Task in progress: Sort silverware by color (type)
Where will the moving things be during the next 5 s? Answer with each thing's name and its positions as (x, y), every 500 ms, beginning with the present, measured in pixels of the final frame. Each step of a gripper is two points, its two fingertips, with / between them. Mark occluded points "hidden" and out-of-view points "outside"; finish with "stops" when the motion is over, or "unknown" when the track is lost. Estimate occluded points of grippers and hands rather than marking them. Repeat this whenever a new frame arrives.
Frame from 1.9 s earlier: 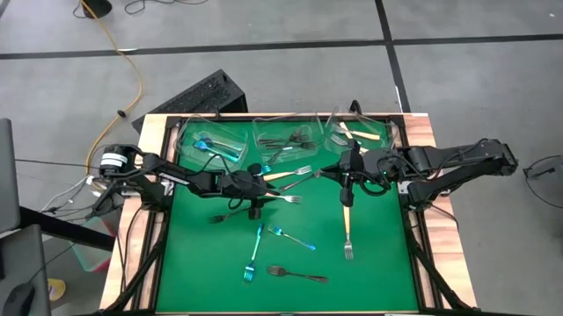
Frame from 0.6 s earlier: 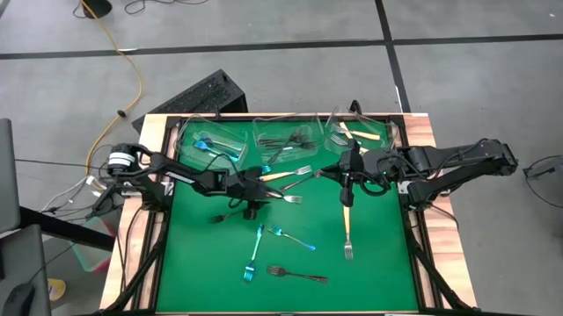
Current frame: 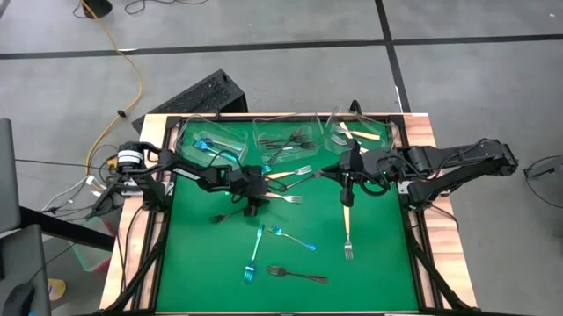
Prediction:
wooden-handled fork: (275, 197) (277, 198) (282, 197) (281, 190) (275, 177) (274, 169) (276, 167) (277, 165) (277, 167) (273, 170) (271, 169)
robot's left gripper: (269, 194)/(268, 203) (269, 198)/(269, 200) (273, 199)/(273, 201) (277, 191)/(277, 193) (272, 175)/(271, 178) (265, 170)/(265, 172) (269, 170)/(268, 173) (273, 171)/(273, 174) stops
robot's right gripper: (320, 174)/(321, 171) (320, 174)/(321, 171) (320, 174)/(321, 170) (327, 166)/(327, 162) (368, 157)/(369, 153) (346, 169)/(346, 165) (312, 168)/(316, 155) (276, 168)/(281, 153) (278, 168)/(283, 152) (273, 169)/(277, 153) (270, 170)/(274, 154)

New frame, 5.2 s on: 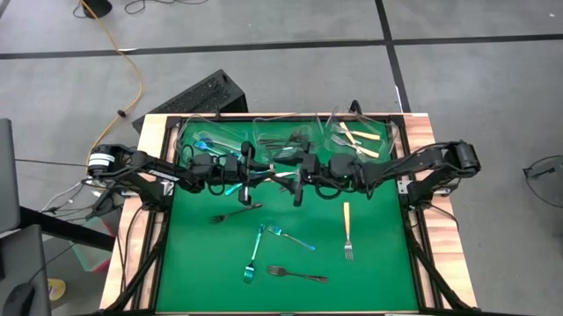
wooden-handled fork: (272, 169) (272, 168) (273, 168) (273, 168) (274, 169) (274, 169) (274, 169) (277, 167) (298, 141) (315, 123) (334, 119)
robot's left gripper: (275, 169)/(275, 172) (276, 171)/(275, 173) (276, 171)/(276, 174) (276, 172)/(276, 175) (277, 172)/(277, 175) (277, 171)/(277, 176) (277, 169)/(277, 178) (272, 163)/(272, 172) (254, 155)/(256, 164) (243, 150)/(245, 159) (242, 149)/(244, 158)
robot's right gripper: (270, 176)/(273, 160) (270, 173)/(273, 158) (270, 172)/(273, 157) (270, 168)/(273, 157) (271, 165)/(272, 163) (271, 165)/(272, 163) (272, 165)/(272, 163) (274, 163)/(274, 161) (294, 139)/(295, 137) (312, 121)/(313, 119) (327, 114)/(328, 112)

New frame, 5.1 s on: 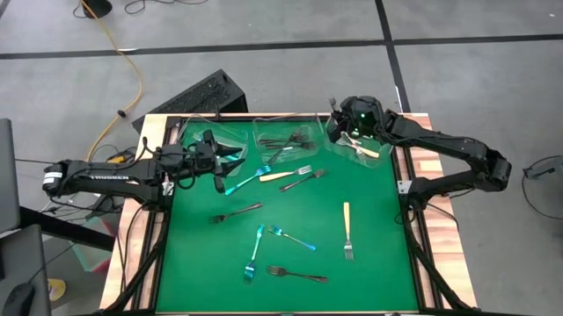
wooden-handled fork: (338, 119) (349, 127) (357, 136) (359, 138) (358, 141) (357, 144) stops
robot's left gripper: (242, 150)/(245, 159) (243, 151)/(245, 160) (243, 152)/(245, 160) (243, 152)/(245, 160) (243, 152)/(245, 161) (242, 151)/(244, 159) (236, 152)/(238, 160) (231, 166)/(230, 174) (235, 173)/(234, 181) (240, 185)/(238, 194) (244, 201)/(241, 211)
robot's right gripper: (332, 114)/(333, 113) (350, 125)/(352, 124) (356, 134)/(357, 133) (354, 134)/(356, 132) (352, 141)/(354, 139) (347, 135)/(355, 128) (338, 132)/(344, 125) (315, 158)/(317, 149) (297, 174)/(298, 163) (288, 190)/(288, 179) (276, 207)/(274, 195)

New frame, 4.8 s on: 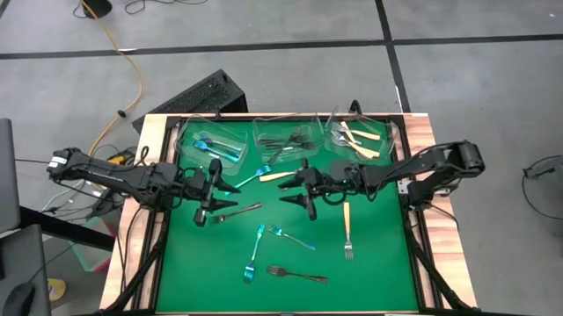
robot's left gripper: (240, 193)/(237, 203) (252, 209)/(249, 219) (261, 213)/(258, 223) (261, 212)/(258, 223) (261, 212)/(258, 222) (261, 212)/(258, 222) (262, 212)/(259, 222) (262, 212)/(259, 222) (262, 211)/(260, 220) (250, 203)/(251, 212) (243, 203)/(243, 211)
robot's right gripper: (279, 199)/(278, 188) (273, 211)/(271, 198) (272, 211)/(270, 199) (272, 210)/(270, 199) (272, 211)/(270, 199) (272, 211)/(270, 199) (272, 210)/(270, 198) (271, 207)/(270, 195) (271, 207)/(270, 196) (273, 208)/(272, 198) (275, 208)/(275, 197)

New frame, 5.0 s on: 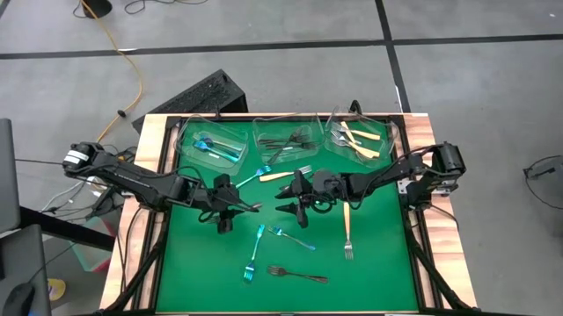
robot's left gripper: (243, 203)/(243, 211) (245, 194)/(247, 202) (245, 185)/(248, 192) (245, 185)/(248, 192) (245, 183)/(248, 190) (245, 181)/(248, 188) (244, 176)/(247, 183) (245, 180)/(248, 188) stops
robot's right gripper: (275, 208)/(275, 197) (275, 206)/(276, 196) (275, 206)/(276, 196) (275, 205)/(276, 195) (275, 206)/(276, 195) (275, 206)/(276, 195) (276, 206)/(277, 195) (277, 207)/(278, 197) (279, 206)/(280, 196) (284, 204)/(286, 194) (287, 202)/(290, 193)

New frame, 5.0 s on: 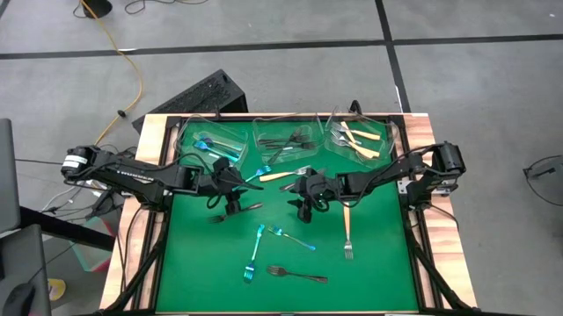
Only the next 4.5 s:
robot's right gripper: (287, 202)/(290, 193) (287, 202)/(290, 192) (273, 182)/(276, 170) (286, 170)/(290, 159) (293, 177)/(297, 166) (305, 185)/(310, 175) (315, 192)/(323, 184) (322, 206)/(329, 197) stops

